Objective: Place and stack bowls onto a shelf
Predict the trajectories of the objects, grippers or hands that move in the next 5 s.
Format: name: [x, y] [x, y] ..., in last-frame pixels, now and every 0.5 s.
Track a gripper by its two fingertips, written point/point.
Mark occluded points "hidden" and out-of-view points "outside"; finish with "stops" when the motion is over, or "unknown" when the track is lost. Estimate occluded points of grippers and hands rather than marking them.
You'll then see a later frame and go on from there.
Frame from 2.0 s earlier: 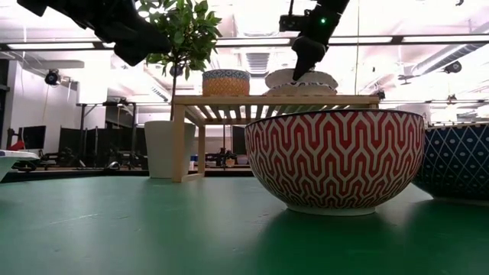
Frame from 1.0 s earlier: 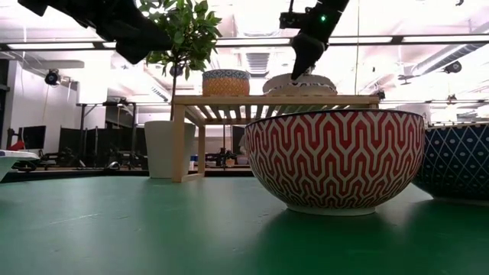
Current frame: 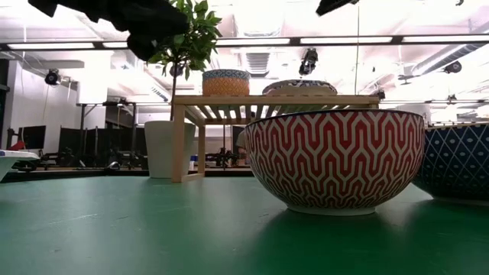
red patterned bowl: [335, 161] [335, 161] [335, 161] [335, 161] [336, 161] [336, 161] [329, 87] [281, 20] [236, 26] [223, 47] [224, 63]
robot's left gripper: [187, 27]/[185, 21] [221, 22]/[220, 15] [233, 54]/[233, 46] [248, 73]/[254, 51] [275, 135]/[286, 124] [281, 150]/[287, 146] [280, 131]/[280, 131] [246, 33]/[246, 33] [213, 31]/[213, 31] [208, 52]/[208, 52] [207, 63]/[208, 62]
robot's right gripper: [320, 6]/[317, 12] outside [371, 6]/[365, 12] outside outside/[377, 1] stops

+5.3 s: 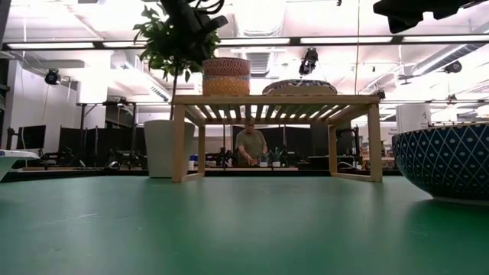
robot's left gripper: [209, 70]/[210, 69] [209, 70]/[210, 70] [206, 63]/[212, 60] [209, 53]/[217, 46] [205, 35]/[207, 32] [213, 54]/[213, 54] [215, 65]/[215, 65] [215, 62]/[215, 62] [222, 34]/[222, 34] [161, 22]/[161, 22] [17, 19]/[17, 10]
robot's right gripper: outside/[377, 2] outside/[377, 2] outside/[377, 2] outside/[377, 2] outside/[377, 1] outside/[377, 1] outside/[377, 2] outside/[377, 2] outside/[377, 1] outside [364, 3]/[359, 8]

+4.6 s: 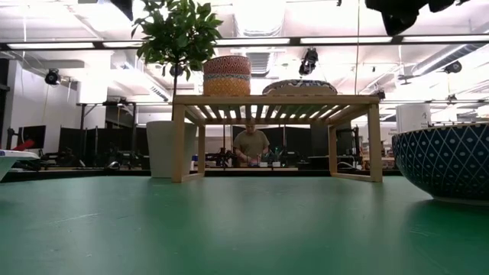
white scalloped dish: [6, 163] [6, 163] [6, 163] [5, 163] [11, 153] [180, 17] [264, 6] [292, 8] [295, 20] [298, 49] [300, 62]
robot's left gripper: [134, 21]/[134, 21] outside/[4, 22] outside outside outside outside outside outside [297, 2]/[297, 2] [302, 42]/[302, 42] [300, 53]/[300, 54]
robot's right gripper: outside [364, 5]/[359, 9] [367, 7]/[362, 11] [367, 7]/[362, 11] [374, 20]/[369, 24] [385, 9]/[379, 14] [391, 3]/[384, 8] [398, 4]/[390, 9] outside/[394, 4] stops

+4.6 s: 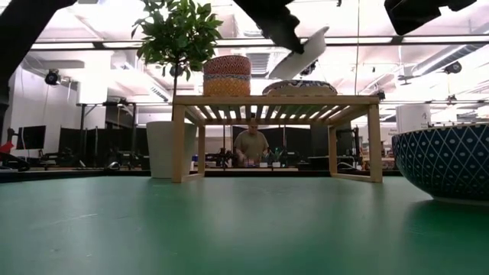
white scalloped dish: [298, 56] [301, 63] [304, 70] [304, 72] [304, 72] [302, 73] [300, 76] [298, 86] stops
robot's left gripper: [302, 48]/[302, 48] [299, 53]/[300, 54] [296, 53]/[300, 55] [311, 13]/[316, 12] [313, 35]/[314, 35] [306, 59]/[306, 59] [311, 39]/[311, 39] [304, 62]/[304, 62] [301, 22]/[301, 22] outside outside
robot's right gripper: [405, 1]/[397, 7] outside/[397, 4] outside/[397, 5] outside/[397, 5] outside/[397, 5] outside/[397, 6] [405, 2]/[397, 7] [405, 2]/[397, 7] [405, 2]/[397, 8] [388, 18]/[382, 25] [405, 38]/[397, 46]

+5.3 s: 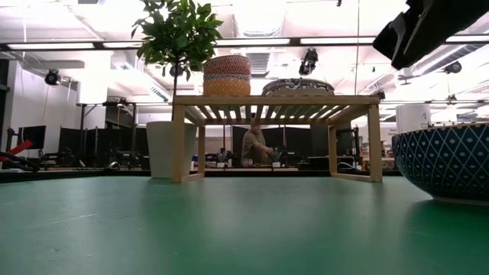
dark blue patterned bowl: [466, 163] [466, 163] [451, 163] [368, 86] [247, 8] [235, 27] [231, 51] [230, 60] stops
robot's left gripper: outside outside outside outside [190, 10]/[190, 10] [195, 30]/[195, 30] [194, 42]/[194, 42] [194, 44]/[194, 44] [196, 49]/[196, 49] [196, 60]/[196, 60] [199, 57]/[199, 57]
robot's right gripper: [406, 54]/[397, 62] [418, 124]/[397, 128] [400, 162]/[395, 162] [337, 99]/[337, 99] [254, 16]/[254, 17] [254, 30]/[254, 30] [246, 56]/[246, 56] [246, 56]/[250, 58] [252, 31]/[256, 35] [243, 26]/[243, 26] [241, 58]/[241, 58]

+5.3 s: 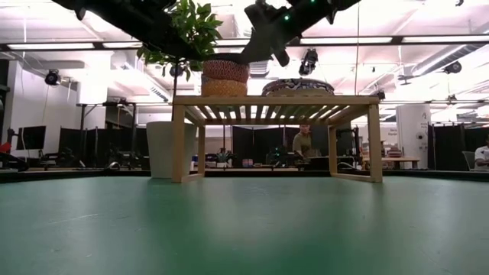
red patterned bowl: [226, 73] [225, 75] [226, 74] [227, 74] [231, 74] [233, 74] [233, 74] [241, 76] stops
dark blue patterned bowl: [227, 66] [226, 67] [227, 66] [228, 66] [232, 66] [234, 66] [234, 66] [243, 68] stops
orange patterned bowl: [224, 88] [224, 88] [225, 88] [226, 88] [230, 88] [231, 88] [231, 88] [239, 90] stops
light blue patterned bowl: [224, 84] [224, 84] [224, 84] [226, 84] [230, 84] [231, 84] [231, 84] [238, 85] stops
robot's left gripper: [198, 57]/[198, 57] [189, 65]/[189, 65] [198, 79]/[198, 79] [200, 81]/[200, 81] [205, 79]/[205, 79] [211, 81]/[211, 81] [204, 81]/[204, 81] [216, 86]/[216, 86] [202, 84]/[202, 84] [200, 53]/[200, 53] [194, 32]/[194, 32]
robot's right gripper: [240, 61]/[240, 61] [241, 65]/[241, 65] [243, 69]/[243, 69] [243, 72]/[243, 72] [243, 72]/[243, 72] [243, 71]/[243, 71] [253, 72]/[253, 72] [254, 74]/[254, 74] [255, 66]/[255, 66] [284, 17]/[284, 17] [408, 39]/[413, 46]

